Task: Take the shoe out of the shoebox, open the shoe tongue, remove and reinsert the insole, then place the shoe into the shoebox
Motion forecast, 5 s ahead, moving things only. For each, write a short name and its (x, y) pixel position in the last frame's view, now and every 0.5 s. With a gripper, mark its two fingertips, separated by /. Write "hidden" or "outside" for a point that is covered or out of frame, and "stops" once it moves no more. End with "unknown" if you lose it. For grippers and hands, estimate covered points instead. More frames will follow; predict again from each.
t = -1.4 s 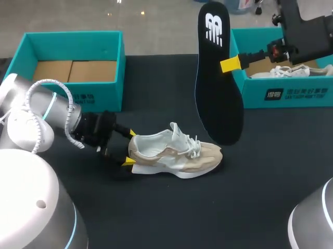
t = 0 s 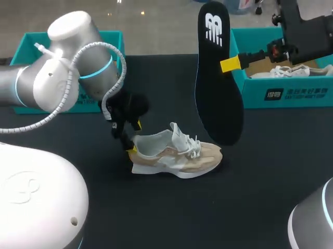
left gripper: (136, 153)/(141, 130) (136, 154)/(141, 131) (136, 155)/(141, 132) (136, 156)/(142, 133) (145, 151)/(150, 132) (154, 146)/(159, 131) (162, 142)/(167, 131) (166, 145)/(170, 135) (169, 144)/(171, 139) (169, 144)/(171, 140) (169, 139)/(172, 136)

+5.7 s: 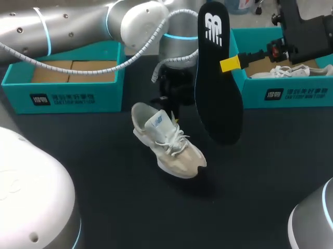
beige and white sneaker: (168, 141) (166, 138) (168, 139) (172, 144) (176, 147) (181, 148) stops
left gripper: (171, 125)/(175, 123) (172, 125)/(176, 125) (173, 125)/(177, 127) (180, 132)/(184, 134) (187, 137)/(191, 139) (189, 137)/(195, 139) (183, 132)/(206, 140) (184, 121)/(214, 123) (187, 110)/(217, 104) (190, 102)/(219, 91) (191, 100)/(219, 88)

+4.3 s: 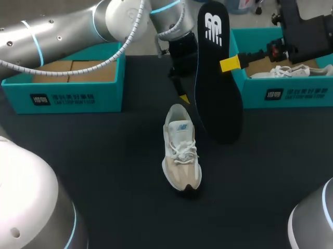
black and blue insole: (217, 75) (218, 72) (219, 69) (224, 63) (234, 50) (244, 38) (245, 38) (244, 38) (234, 41) (223, 46) (215, 52)
left gripper: (189, 103)/(219, 93) (190, 101)/(219, 89) (191, 99)/(219, 86) (193, 95)/(219, 80) (194, 88)/(218, 69) (196, 80)/(217, 58) (197, 75)/(213, 50) (198, 70)/(210, 42) (203, 71)/(210, 42) (208, 65)/(212, 45) (212, 58)/(214, 48)
right gripper: (221, 67)/(222, 70) (222, 64)/(223, 67) (224, 61)/(225, 64) (228, 54)/(229, 57) (238, 39)/(239, 43) (248, 25)/(249, 29) (249, 25)/(250, 29) (250, 27)/(251, 31) (237, 30)/(238, 33) (226, 35)/(227, 38) (219, 39)/(221, 44)

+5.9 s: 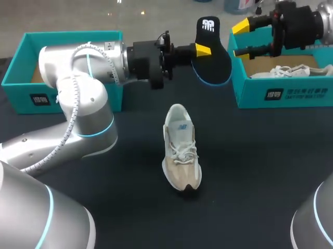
black and blue insole: (211, 53) (207, 54) (204, 56) (200, 58) (194, 59) (192, 53) (191, 50) (190, 50) (189, 51) (191, 56) (193, 63)
left gripper: (210, 56)/(211, 53) (207, 57)/(208, 54) (203, 59)/(204, 56) (199, 61)/(200, 59) (192, 64)/(193, 59) (191, 58)/(191, 54) (191, 55)/(191, 53) (190, 54)/(190, 52) (189, 51)/(189, 51) (190, 49)/(190, 52) (191, 51)/(191, 55)
right gripper: (233, 32)/(234, 54) (242, 35)/(243, 61) (251, 38)/(252, 65) (260, 41)/(262, 68) stops

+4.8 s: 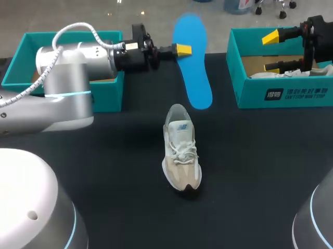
black and blue insole: (193, 61) (193, 65) (195, 69) (198, 72) (198, 74) (199, 77) (198, 78) (197, 79) (197, 81) (196, 81) (193, 80)
left gripper: (191, 51)/(191, 54) (191, 52)/(190, 56) (193, 56)/(193, 59) (196, 59)/(195, 62) (196, 61)/(196, 64) (197, 64)/(197, 67) (197, 65)/(197, 68) (197, 66)/(197, 69) (197, 67)/(196, 70) (195, 68)/(194, 71) (192, 67)/(192, 70)
right gripper: (262, 42)/(264, 68) (261, 44)/(264, 70) (238, 41)/(255, 62) (223, 44)/(249, 60) (207, 50)/(237, 59) (187, 53)/(223, 57) (179, 59)/(218, 56) (176, 60)/(215, 56) (178, 59)/(217, 56) (186, 56)/(224, 58) (205, 54)/(239, 64)

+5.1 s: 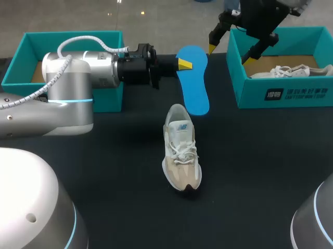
black and blue insole: (193, 80) (194, 80) (195, 78) (195, 76) (192, 76) (189, 74) (187, 58) (186, 54) (185, 49) (184, 44) (184, 43)
left gripper: (192, 66)/(191, 70) (193, 67)/(192, 70) (194, 65)/(193, 68) (194, 63)/(193, 66) (191, 62)/(190, 65) (188, 62)/(187, 65) (187, 52)/(187, 54) (186, 52)/(185, 52) (185, 51)/(184, 51) (183, 49)/(183, 48) (183, 49)/(183, 47)
right gripper: (209, 54)/(242, 65) (216, 50)/(241, 67) (230, 55)/(247, 76) (233, 53)/(237, 79) stops

